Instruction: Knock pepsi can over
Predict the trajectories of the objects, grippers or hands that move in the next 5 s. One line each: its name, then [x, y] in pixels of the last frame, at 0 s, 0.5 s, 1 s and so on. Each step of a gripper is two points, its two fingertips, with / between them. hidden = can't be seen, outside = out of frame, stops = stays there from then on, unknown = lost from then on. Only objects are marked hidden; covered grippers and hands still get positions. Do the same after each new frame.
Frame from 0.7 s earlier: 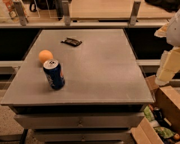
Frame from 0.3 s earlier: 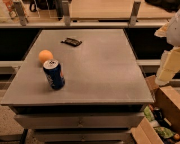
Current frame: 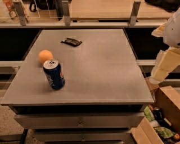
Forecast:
blue pepsi can: [54, 75] [54, 75] [54, 75] [54, 75] [54, 75] [54, 75] [54, 75] [54, 74] [53, 74] [63, 71] [77, 64]
robot gripper: [152, 82]/[152, 34] [128, 78]/[131, 34] [104, 77]/[110, 35] [84, 78]/[91, 39] [70, 82]/[76, 42] [62, 87]/[66, 47] [56, 91]/[59, 51] [50, 92]/[54, 56] [44, 86]/[51, 61] [52, 81]/[60, 58] [69, 74]/[74, 53]

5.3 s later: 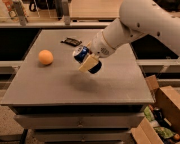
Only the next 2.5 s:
blue pepsi can: [87, 60] [93, 67] [102, 69] [110, 69] stops
robot gripper: [80, 70]/[83, 50] [88, 80]/[89, 58] [99, 83]/[99, 60] [108, 83]/[107, 60] stops

